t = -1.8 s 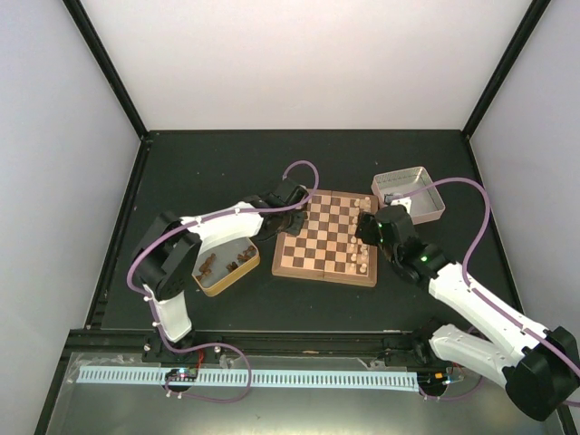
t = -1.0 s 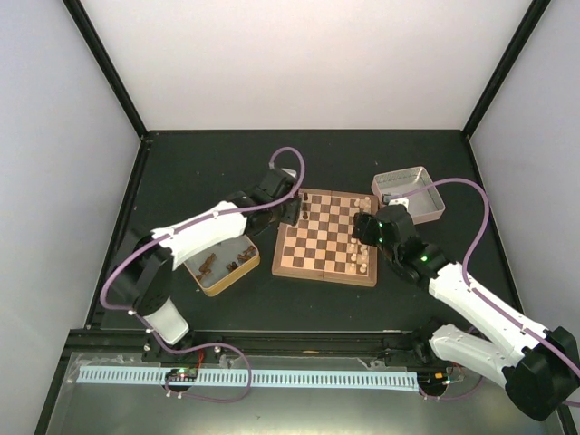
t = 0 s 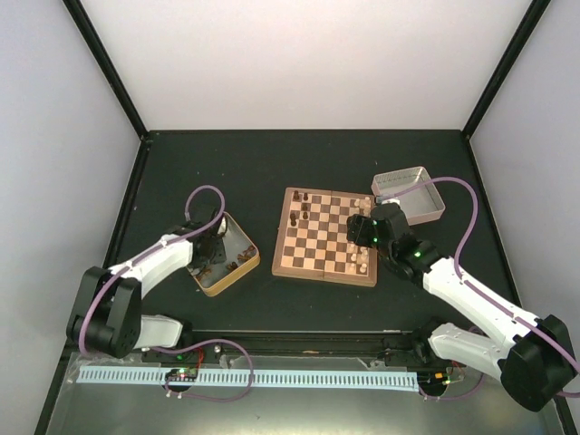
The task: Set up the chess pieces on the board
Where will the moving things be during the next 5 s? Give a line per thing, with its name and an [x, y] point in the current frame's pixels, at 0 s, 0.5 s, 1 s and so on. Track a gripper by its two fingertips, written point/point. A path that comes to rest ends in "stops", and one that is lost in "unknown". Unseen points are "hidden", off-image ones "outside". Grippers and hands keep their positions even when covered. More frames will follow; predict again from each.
dark chess knight: [208, 263] hidden hidden [265, 225] hidden hidden hidden hidden hidden hidden [296, 199]
dark chess pawn: [206, 270] hidden hidden [266, 211] hidden hidden hidden hidden hidden hidden hidden
left gripper: [204, 266]/[214, 261] [206, 266]/[212, 263] [217, 252]/[221, 247] [256, 226]/[257, 221] [291, 220]/[291, 214] [301, 219]/[301, 214] [302, 219]/[302, 214] [303, 220]/[303, 215] [303, 223]/[302, 218] [300, 214]/[298, 210] [293, 202]/[292, 198]
right gripper: [350, 225]/[349, 237] [349, 224]/[349, 237] [343, 221]/[344, 236] [309, 215]/[310, 223] [298, 208]/[299, 214] [296, 209]/[297, 215] [294, 210]/[296, 216] [294, 210]/[296, 215] [296, 210]/[297, 214] [297, 201]/[298, 205] [297, 190]/[298, 195]

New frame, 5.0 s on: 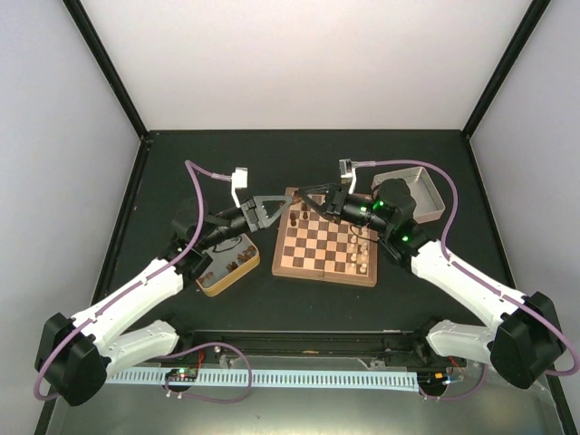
left gripper: [293, 201]/[292, 198] [293, 201]/[292, 198] [286, 240]/[286, 235] [289, 252]/[291, 247] [290, 256]/[293, 251] [289, 255]/[293, 250] [288, 254]/[292, 249] [292, 222]/[296, 217] [296, 207]/[300, 202] stops
right gripper: [297, 190]/[298, 195] [299, 191]/[300, 196] [339, 207]/[341, 213] [343, 211]/[345, 217] [345, 212]/[346, 220] stops

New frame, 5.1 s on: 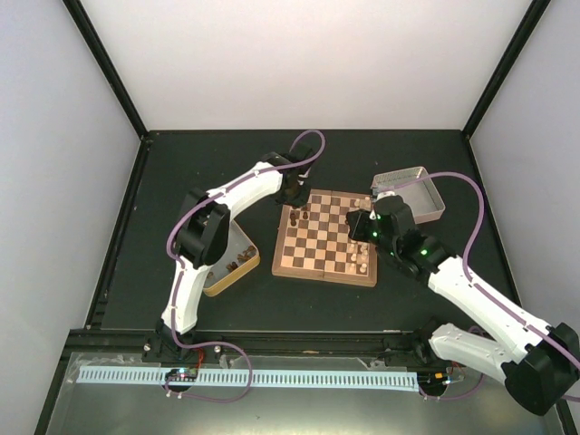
left gripper: [295, 208]/[299, 203] [289, 207]/[295, 201] [276, 206]/[281, 199] [268, 206]/[273, 198] [265, 208]/[269, 198] [257, 212]/[261, 202] [250, 215]/[254, 205] [249, 214]/[253, 204] [249, 214]/[252, 204] [248, 214]/[252, 204] [242, 218]/[246, 208]
right gripper: [347, 216]/[348, 223] [336, 224]/[338, 234] [316, 239]/[321, 251] [304, 244]/[311, 258] [300, 242]/[306, 256] [298, 242]/[305, 256] [294, 230]/[300, 242] [294, 226]/[299, 236] [294, 221]/[299, 229] [294, 218]/[298, 225] [298, 217]/[302, 225]

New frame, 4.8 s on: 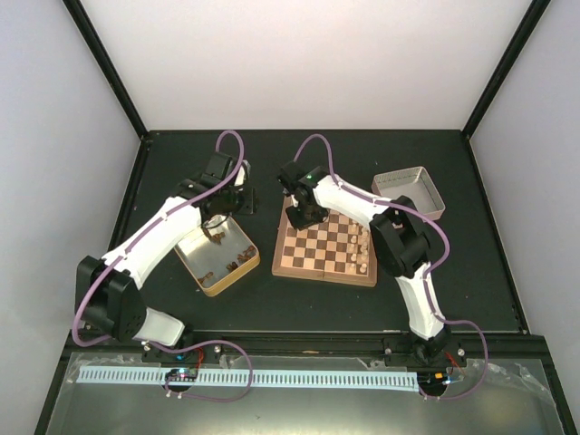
dark chess pawn: [217, 238] [217, 238] hidden hidden hidden hidden hidden hidden [263, 234] [295, 236] [307, 236]
dark chess pawn: [208, 233] [208, 233] hidden hidden hidden hidden hidden hidden [257, 232] hidden hidden
left gripper: [247, 214]/[251, 204] [232, 227]/[236, 217] [219, 245]/[224, 236] [214, 244]/[221, 235] [211, 242]/[217, 235] [212, 240]/[217, 235] [222, 239]/[226, 234] [241, 239]/[242, 234] [262, 239]/[261, 233] [296, 240]/[295, 235] [308, 240]/[307, 235]
right gripper: [295, 219]/[299, 227] [304, 212]/[307, 222] [310, 223]/[313, 234] [310, 224]/[314, 234] [310, 225]/[314, 235] [310, 225]/[314, 236] [307, 226]/[311, 236] [303, 226]/[307, 236] [301, 228]/[304, 237] [312, 238]/[316, 246] [314, 239]/[317, 246]

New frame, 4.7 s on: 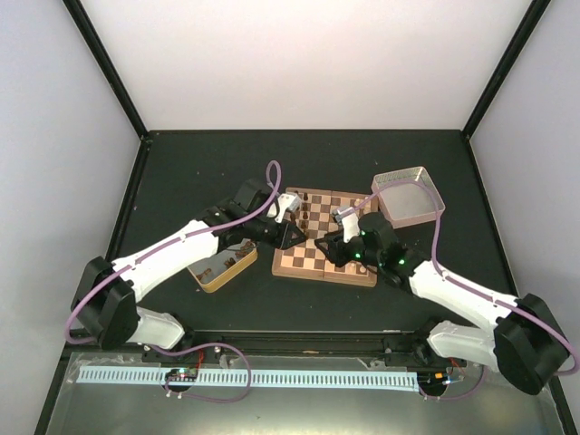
dark chess pawn: [305, 237] [308, 236] [311, 235] [313, 234] [304, 245] [294, 255] [289, 261] [289, 261] [289, 261] [290, 261] hidden
left gripper: [307, 240]/[306, 236] [309, 240]/[308, 235] [311, 240]/[309, 235] [313, 240]/[311, 235] [303, 248]/[304, 244] [292, 257]/[296, 254] [287, 261]/[293, 258] [287, 261]/[293, 258] [287, 261]/[293, 258] [289, 260]/[294, 258] [294, 246]/[300, 243]
right gripper: [314, 239]/[318, 247] [313, 239]/[316, 245] [312, 238]/[314, 244] [311, 237]/[313, 243] [319, 237]/[321, 242] [328, 236]/[329, 241] [333, 236]/[334, 240] stops

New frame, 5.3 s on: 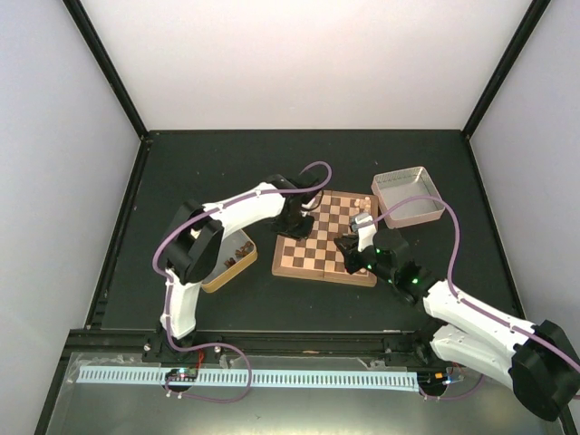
dark chess pawn: hidden hidden hidden hidden hidden [303, 275] [296, 281] [288, 288] [281, 295] stops
left gripper: [297, 239]/[303, 237] [298, 238]/[303, 235] [298, 236]/[304, 233] [294, 238]/[300, 231] [284, 238]/[288, 229] [272, 238]/[275, 226] [258, 240]/[260, 227] [243, 244]/[245, 229] [229, 248]/[231, 230] [224, 252]/[227, 234] [220, 256]/[223, 237]
right gripper: [333, 238]/[334, 243] [333, 239]/[334, 243] [333, 239]/[334, 244] [327, 242]/[328, 247] [320, 247]/[323, 255] [313, 252]/[318, 263] [300, 263]/[307, 274] [286, 275]/[295, 286] [274, 287]/[285, 297] [280, 288]/[293, 299] [285, 290]/[300, 300]

